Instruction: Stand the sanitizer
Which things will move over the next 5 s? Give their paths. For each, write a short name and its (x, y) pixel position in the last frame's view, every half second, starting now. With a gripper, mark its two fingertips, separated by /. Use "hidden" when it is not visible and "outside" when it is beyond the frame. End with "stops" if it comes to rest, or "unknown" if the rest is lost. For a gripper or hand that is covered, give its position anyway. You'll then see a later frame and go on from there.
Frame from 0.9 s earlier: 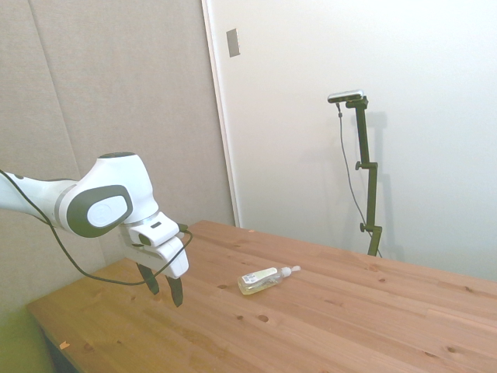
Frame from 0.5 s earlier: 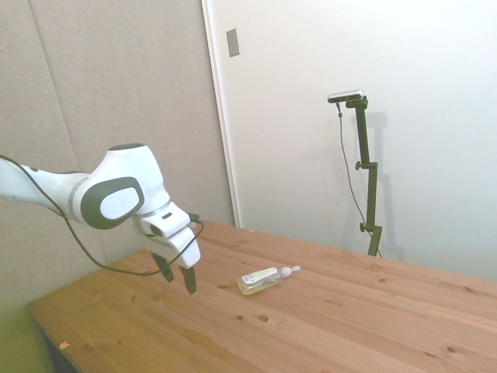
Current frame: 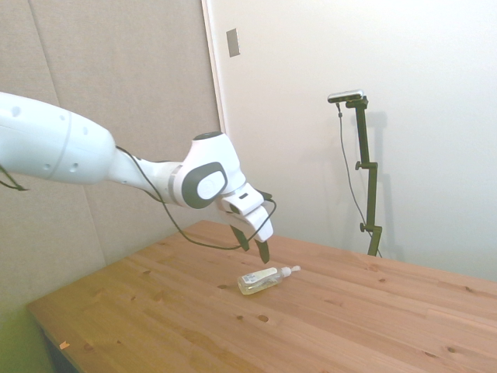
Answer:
clear sanitizer pump bottle: (264, 280) (264, 280) (264, 280) (264, 280) (265, 280) (265, 282) (266, 266) (267, 249) (280, 243) (288, 250) (288, 251)
gripper: (267, 259)/(250, 248) (294, 265)/(279, 254) (302, 275)/(287, 263) (305, 279)/(290, 268) (303, 277)/(294, 270) (298, 275)/(296, 272) (293, 249)/(293, 249) (276, 218)/(276, 218) (289, 210)/(289, 210) (291, 223)/(291, 222) (290, 223)/(290, 223)

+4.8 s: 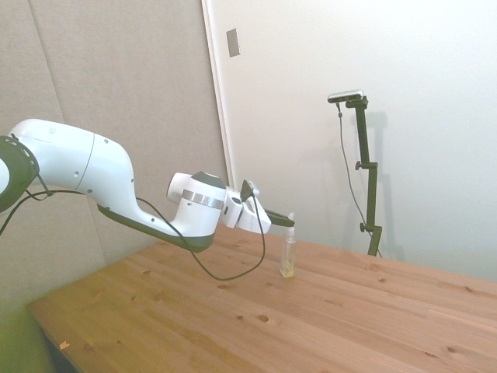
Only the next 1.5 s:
gripper: (291, 223)/(290, 222) (289, 225)/(287, 222) (283, 232)/(278, 225) (255, 251)/(246, 240)

